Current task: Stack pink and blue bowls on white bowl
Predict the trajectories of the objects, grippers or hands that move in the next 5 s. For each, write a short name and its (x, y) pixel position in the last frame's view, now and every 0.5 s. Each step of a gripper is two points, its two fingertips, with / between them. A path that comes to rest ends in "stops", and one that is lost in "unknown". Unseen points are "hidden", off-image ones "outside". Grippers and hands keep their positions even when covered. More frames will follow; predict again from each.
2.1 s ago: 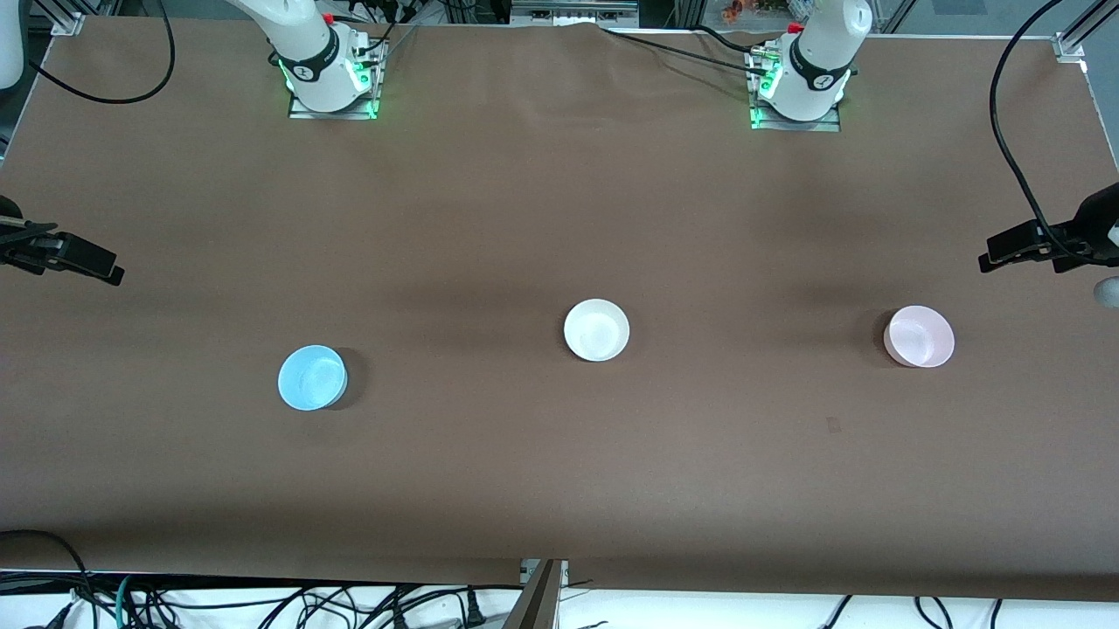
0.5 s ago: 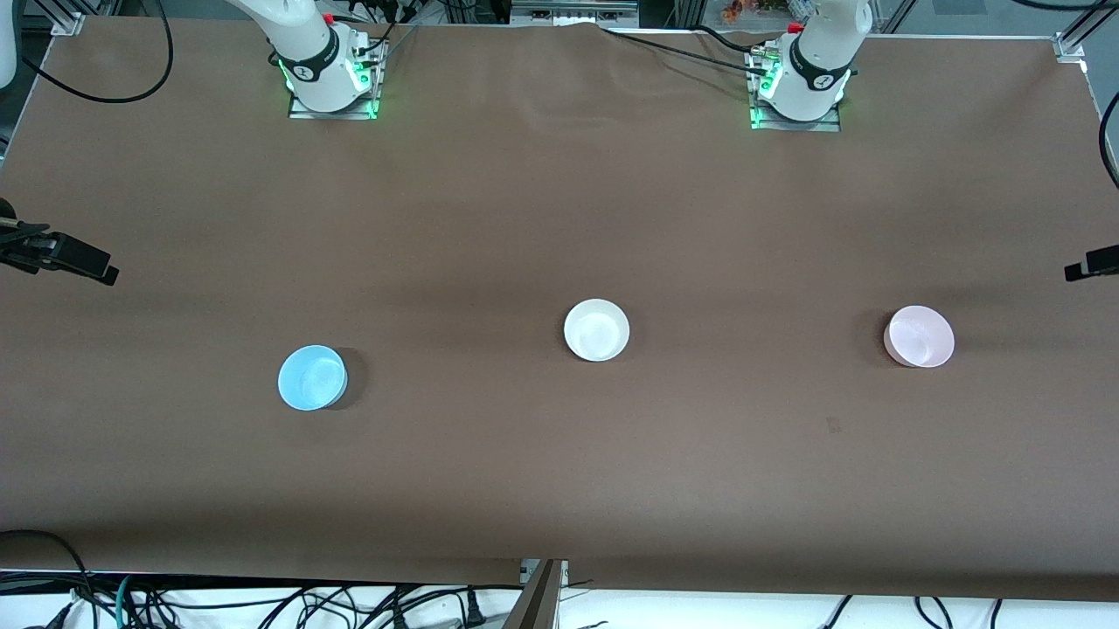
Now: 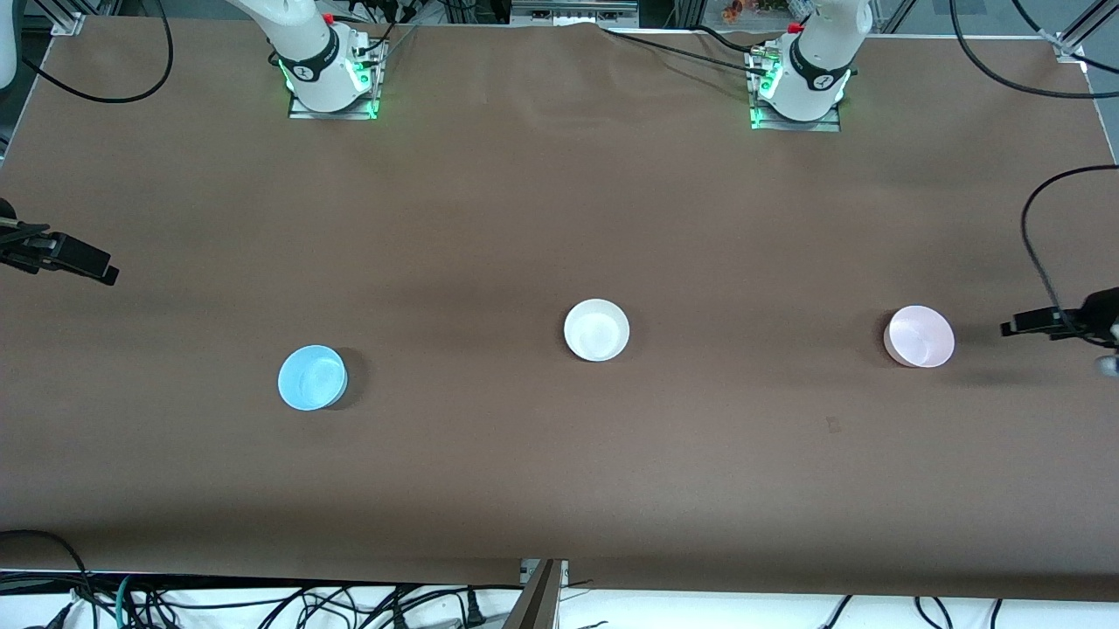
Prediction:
pink bowl: (918, 337) (918, 337) (918, 337) (918, 337) (911, 337) (857, 347) (732, 347) (642, 330) (599, 319) stops
robot's left gripper: (1003, 331)/(1048, 334) (945, 339)/(986, 342) (933, 334)/(970, 335) (937, 335)/(953, 335) (943, 334)/(945, 335) (882, 355)/(883, 355) (758, 348)/(759, 348) (666, 333)/(667, 333) (626, 315)/(627, 315) stops

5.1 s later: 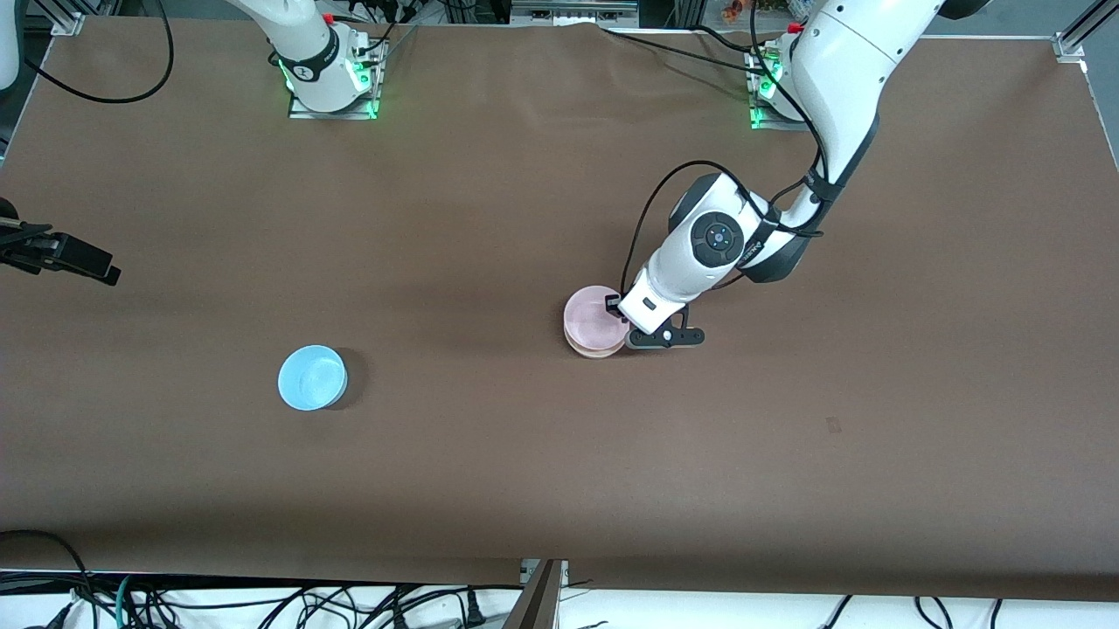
robot's left gripper: (624, 317)/(625, 317) (623, 321)/(625, 321) (625, 323)/(632, 323) (651, 335)/(692, 330) (885, 328)/(945, 320) (1008, 258)/(1078, 253) (951, 260)/(1019, 260) stops
robot's right gripper: (44, 267)/(113, 277) (41, 266)/(110, 276) (64, 284)/(130, 295) (174, 357)/(230, 365) (230, 386)/(283, 393) (242, 394)/(291, 400) (249, 389)/(297, 396) (256, 375)/(303, 380) (255, 370)/(302, 373) (256, 370)/(300, 374) (267, 372)/(295, 374)

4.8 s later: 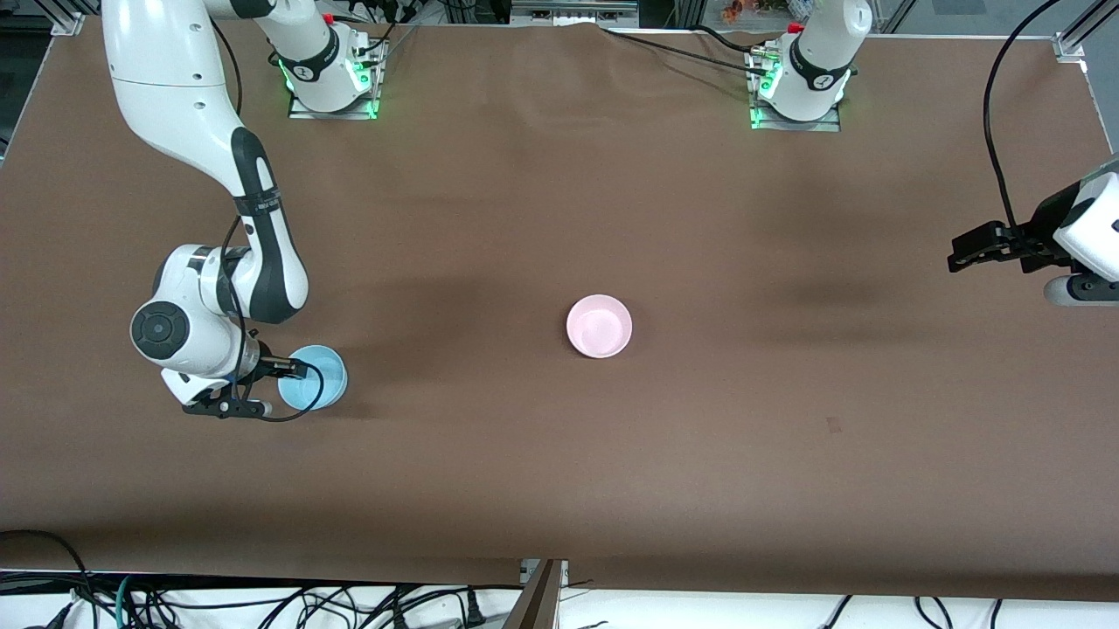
blue bowl: (313, 377) (313, 377) (308, 376) (301, 377) (317, 385) (391, 368) (479, 345) (541, 339) (588, 337) (598, 335) (603, 333)
robot's right gripper: (260, 371)/(298, 374) (271, 372)/(294, 374) (282, 374)/(284, 374) (272, 375)/(274, 375) (277, 381)/(279, 382) (367, 365)/(369, 365) (450, 334)/(452, 335) (534, 324)/(536, 324) (561, 328)/(562, 328) (575, 325)/(576, 326) (574, 325)/(575, 326)

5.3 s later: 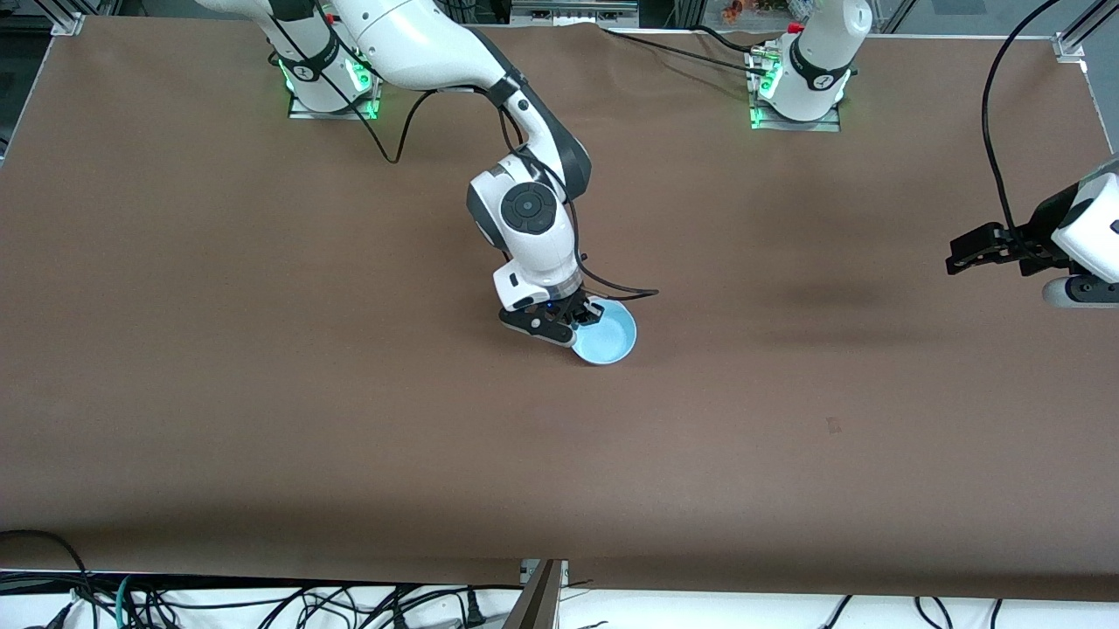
robot's right gripper: (574, 324)/(576, 325) (576, 322)/(577, 322) (574, 320)/(580, 322) (561, 322)/(580, 329) (513, 322)/(535, 331) (352, 303)/(377, 311) (197, 260)/(235, 271) (138, 228)/(180, 244) (132, 228)/(174, 246) (113, 218)/(167, 240) (99, 226)/(153, 248)

